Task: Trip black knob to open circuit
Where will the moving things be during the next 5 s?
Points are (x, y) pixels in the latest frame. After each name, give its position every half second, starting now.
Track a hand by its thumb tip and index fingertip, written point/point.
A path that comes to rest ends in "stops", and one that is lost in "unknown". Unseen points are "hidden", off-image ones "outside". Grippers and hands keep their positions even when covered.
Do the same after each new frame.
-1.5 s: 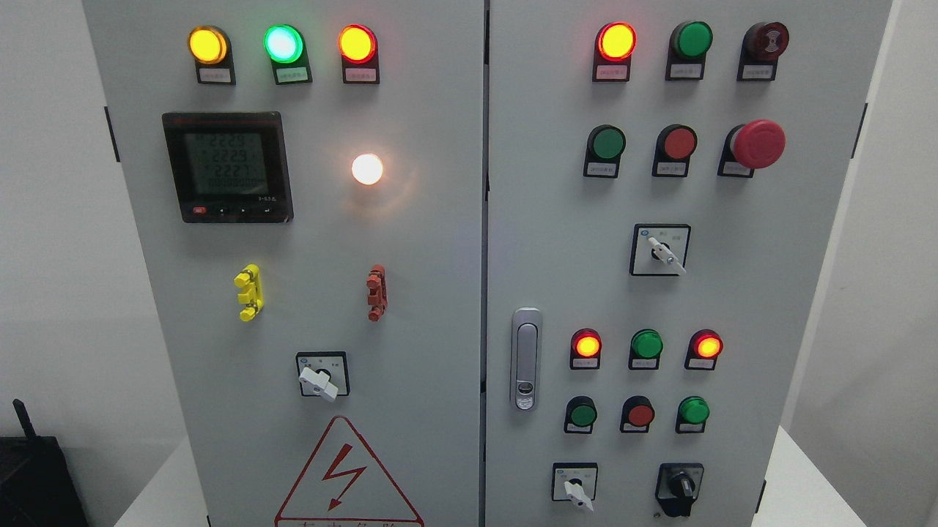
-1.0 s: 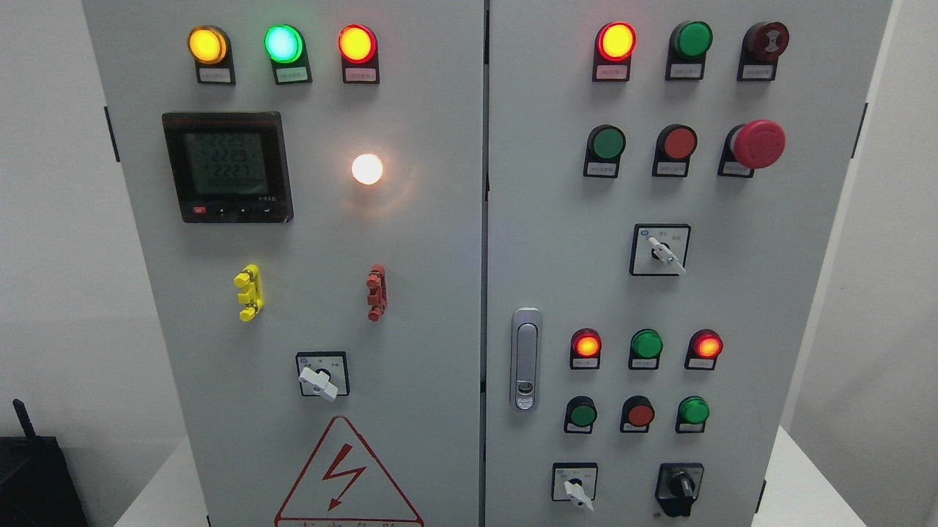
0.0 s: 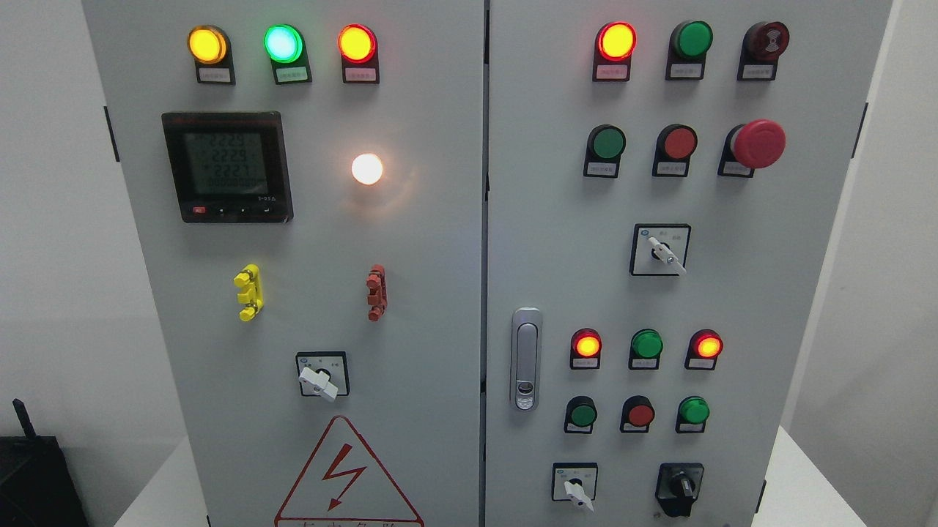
robot hand: outside outside (715, 526)/(706, 507) (708, 526)/(698, 506) (701, 526)/(692, 506) (696, 526)/(688, 506) (693, 526)/(685, 506) stops

